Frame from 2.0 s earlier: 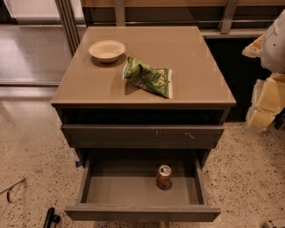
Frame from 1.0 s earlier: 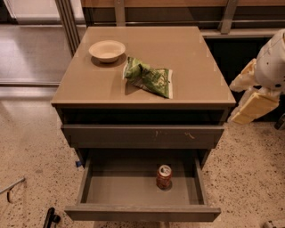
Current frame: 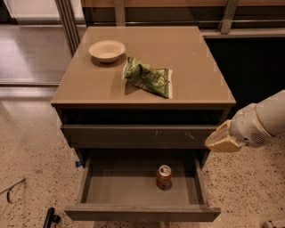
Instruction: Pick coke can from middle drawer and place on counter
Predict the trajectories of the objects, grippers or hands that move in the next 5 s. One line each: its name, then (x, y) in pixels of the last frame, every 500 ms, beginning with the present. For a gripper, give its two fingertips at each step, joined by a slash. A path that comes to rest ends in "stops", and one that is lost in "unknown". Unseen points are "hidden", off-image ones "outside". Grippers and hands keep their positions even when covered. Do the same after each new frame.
robot gripper with yellow fingers: (206, 145)/(206, 142) (203, 152)/(203, 150) (198, 162)/(197, 159) (191, 173)/(191, 170) (189, 176)/(189, 174) (184, 179)/(184, 176) (180, 182)/(181, 175) (177, 189)/(182, 166) (172, 189)/(179, 164) (166, 188)/(173, 164) (160, 187)/(168, 164)

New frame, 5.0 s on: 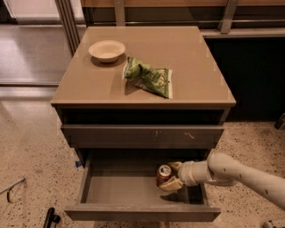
red coke can: (164, 177) (164, 178) (163, 178) (163, 178) (164, 177) (167, 174) (169, 170) (173, 163) (181, 145) (182, 140) (190, 114)
robot gripper with yellow fingers: (160, 187)/(168, 164) (159, 185)/(165, 167) (159, 184)/(163, 168) (159, 183)/(163, 168) (160, 182)/(163, 167) (164, 180)/(167, 163) (167, 176)/(169, 158) (170, 169)/(173, 150) (178, 152)/(183, 130) (178, 146)/(185, 125) (186, 119)/(196, 96)

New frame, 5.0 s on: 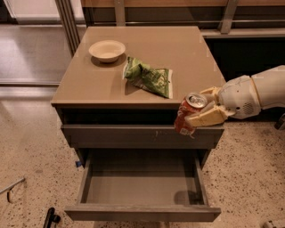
red coke can: (190, 114) (191, 106) (195, 87) (198, 76) (197, 73) (195, 68) (194, 65) (193, 71) (192, 76) (191, 79) (190, 79)
robot gripper with yellow fingers: (186, 119)/(196, 96) (187, 110)/(198, 87) (191, 91)/(203, 68) (194, 79)/(206, 56) (192, 76)/(203, 52) (190, 71)/(201, 48) (189, 67)/(199, 47) (188, 73)/(199, 54) (188, 77)/(198, 59) (186, 79)/(197, 63) (186, 80)/(196, 63)

